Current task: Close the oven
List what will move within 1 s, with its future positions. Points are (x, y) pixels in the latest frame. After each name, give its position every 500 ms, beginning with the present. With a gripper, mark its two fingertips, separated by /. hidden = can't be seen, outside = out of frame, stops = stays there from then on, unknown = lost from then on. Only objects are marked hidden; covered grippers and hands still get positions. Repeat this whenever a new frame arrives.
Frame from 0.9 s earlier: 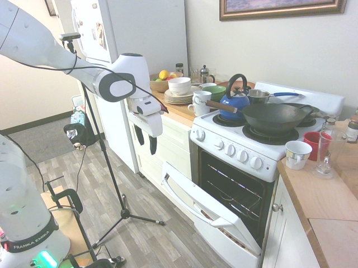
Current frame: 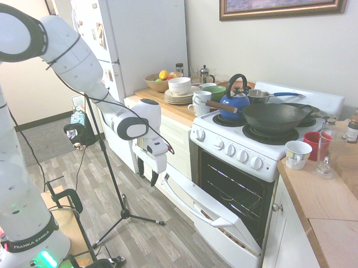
gripper: (153, 185)/(143, 175) (167, 188)/(157, 179) (182, 195)/(173, 186)

